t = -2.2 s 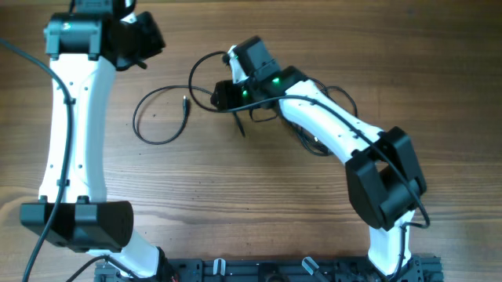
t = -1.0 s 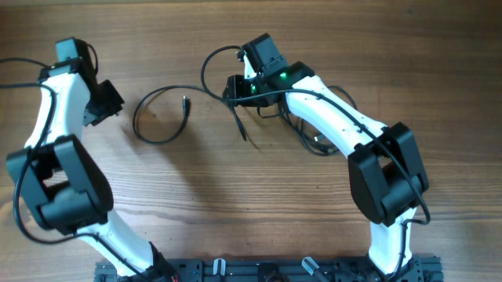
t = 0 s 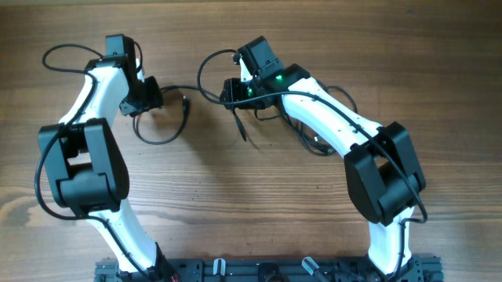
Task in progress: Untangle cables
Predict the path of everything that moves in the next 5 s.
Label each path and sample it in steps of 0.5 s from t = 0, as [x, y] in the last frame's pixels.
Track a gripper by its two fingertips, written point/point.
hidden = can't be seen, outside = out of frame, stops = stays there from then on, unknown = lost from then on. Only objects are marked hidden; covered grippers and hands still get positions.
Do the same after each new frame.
black cable one: [187, 111] [187, 111] [196, 112] [222, 110] [242, 108] [246, 107] [243, 107] [240, 107] [238, 106] stops
robot's left gripper: [146, 109]/[158, 105] [122, 102]/[131, 99] [133, 113]/[140, 111] [180, 117]/[186, 114] [195, 116]/[202, 112] [200, 115]/[208, 110] [198, 115]/[205, 110] [196, 113]/[198, 111] [140, 120]/[145, 112] [135, 122]/[141, 113] [135, 121]/[141, 113]
robot's right gripper: [221, 99]/[238, 99] [221, 99]/[238, 99] [221, 99]/[238, 99] [219, 101]/[236, 101] [215, 116]/[232, 116] [204, 125]/[221, 122] [211, 119]/[218, 118] [209, 117]/[215, 117] [201, 123]/[211, 120] [202, 128]/[213, 122] [208, 129]/[208, 128]

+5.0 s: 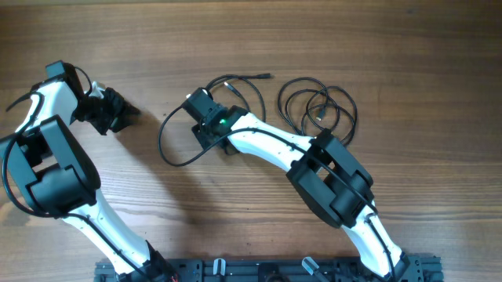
black cable one: [235, 108] [232, 83] [348, 56] [442, 88] [466, 96] [462, 98] [458, 101] stops
robot's left gripper: [135, 121]/[141, 113] [149, 119]/[153, 113] [182, 114]/[188, 110] [207, 103]/[209, 102] [222, 82]/[226, 81] [230, 86]/[237, 86] [227, 84]/[240, 83] [249, 85]/[265, 86] [289, 96]/[311, 97] [308, 107]/[329, 110] [305, 107]/[324, 111]
robot's right gripper: [208, 129]/[208, 128] [224, 59]/[224, 59] [374, 7]/[374, 7] [462, 53]/[463, 53] [483, 65]/[484, 65] [450, 56]/[480, 75] [427, 63]/[458, 84] [397, 48]/[426, 68] [390, 53]/[418, 73] [389, 55]/[417, 76] [388, 57]/[416, 77]

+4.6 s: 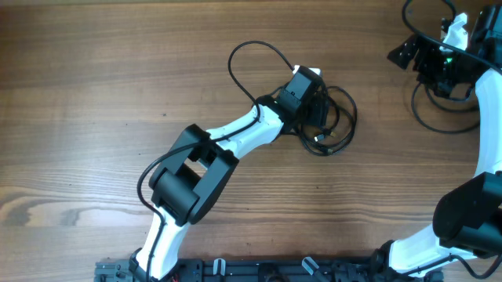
black cable two: [317, 115] [317, 115] [318, 117] [320, 118] [311, 97] [265, 52] [213, 43] [204, 39] [206, 39] [208, 42] [229, 63]
black cable three: [319, 121] [319, 121] [320, 122] [321, 123] [318, 122] [299, 109] [228, 111] [219, 116] [223, 119] [224, 119] [229, 123]
robot's left gripper: [307, 106]/[328, 110] [306, 107]/[322, 111] [306, 112]/[315, 114] [307, 112]/[310, 113] [295, 75]/[296, 75] [208, 24]/[208, 24] outside outside outside outside [144, 53]/[148, 45]
robot's right gripper: [388, 57]/[416, 76] [388, 57]/[416, 77] [388, 57]/[416, 77] [388, 57]/[416, 77] [388, 57]/[416, 77] [341, 55]/[370, 65] [294, 55]/[323, 59] [266, 62]/[292, 62] [229, 68]/[241, 54] [217, 69]/[219, 66] [253, 78]/[253, 78]

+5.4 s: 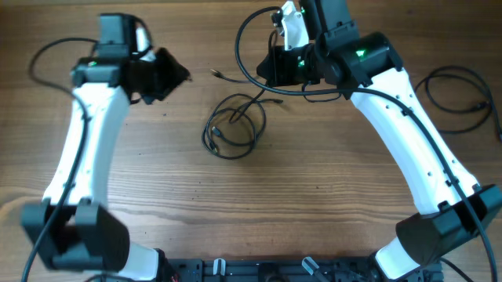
black cable two: [251, 82] [259, 79] [263, 78] [255, 75] [248, 68] [262, 60] [273, 79] [272, 82] [274, 71] [271, 86] [277, 100]
black cable three: [234, 127] [235, 130] [236, 132] [237, 134] [235, 135] [258, 130] [275, 129] [275, 129] [269, 128] stops
robot's left gripper: [182, 84]/[191, 76] [210, 105]/[213, 103] [212, 109]/[231, 104] [216, 113]/[229, 111] [213, 112]/[222, 110] stops
robot's right gripper: [259, 70]/[259, 70] [271, 53]/[271, 53] [270, 55]/[271, 55] [260, 56]/[260, 56] [258, 42]/[258, 42] outside [293, 34]/[293, 34] [271, 26]/[270, 26] [315, 1]/[314, 1] [291, 31]/[291, 31] [282, 72]/[283, 72]

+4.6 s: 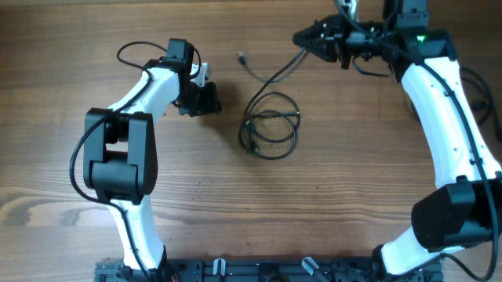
black cable two: [271, 90] [278, 103] [287, 102] [290, 98] [288, 95] [266, 86] [244, 77] [218, 80] [208, 84] [201, 80] [204, 65]
robot's left gripper: [212, 111]/[221, 109] [212, 111]/[221, 109] [210, 113]/[218, 111] [224, 89]/[239, 87] [254, 82]/[267, 83] [294, 82]/[303, 87] [286, 76]/[287, 76] [220, 52]/[220, 52] [193, 45]/[193, 45] [199, 34]/[199, 34] [204, 5]/[204, 5]
robot's right gripper: [294, 40]/[295, 40] [276, 79]/[276, 79] [299, 74]/[300, 74] [302, 71]/[302, 71] [298, 67]/[298, 67] [290, 59]/[290, 60] [293, 56]/[301, 61] [287, 68]/[301, 70] [268, 100]/[288, 91] [258, 121]/[272, 111] [266, 118]/[267, 118]

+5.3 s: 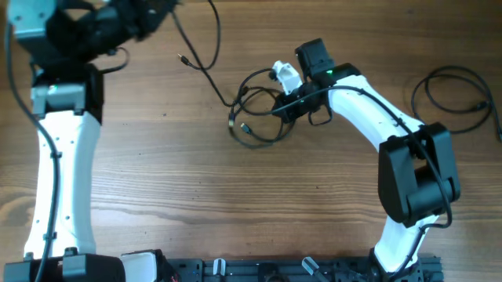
black cable two: [206, 56] [166, 61] [181, 72] [212, 84] [232, 92] [242, 96] [262, 88] [305, 66] [348, 43] [428, 27] [471, 43]
black cable three: [261, 118] [268, 115] [271, 113] stops
robot's left gripper: outside outside [184, 28]/[184, 28] [215, 30]/[215, 30] [239, 38]/[239, 38] [247, 40]/[247, 40] [248, 43]/[251, 38] [235, 46]/[250, 29] [219, 41]/[235, 24] stops
robot's right gripper: [275, 111]/[275, 111] [282, 109]/[285, 108] [270, 102]/[289, 97] [259, 76]/[273, 63] [236, 80]/[242, 68] [237, 77]/[241, 71] [240, 71]/[241, 71] [267, 49]/[268, 49] [364, 2]/[365, 2] outside [435, 14]/[440, 18]

